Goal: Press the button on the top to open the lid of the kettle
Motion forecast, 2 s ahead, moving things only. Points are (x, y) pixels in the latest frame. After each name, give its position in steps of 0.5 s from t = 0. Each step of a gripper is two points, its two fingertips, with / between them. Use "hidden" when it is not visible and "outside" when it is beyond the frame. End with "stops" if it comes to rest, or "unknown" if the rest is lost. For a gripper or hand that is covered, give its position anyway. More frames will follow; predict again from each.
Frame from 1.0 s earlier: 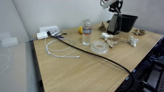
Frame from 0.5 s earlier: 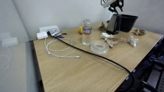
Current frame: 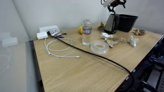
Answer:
round black kettle lid: (114, 14) (117, 10) stops
gripper: (124, 8)/(115, 13) outside outside stops

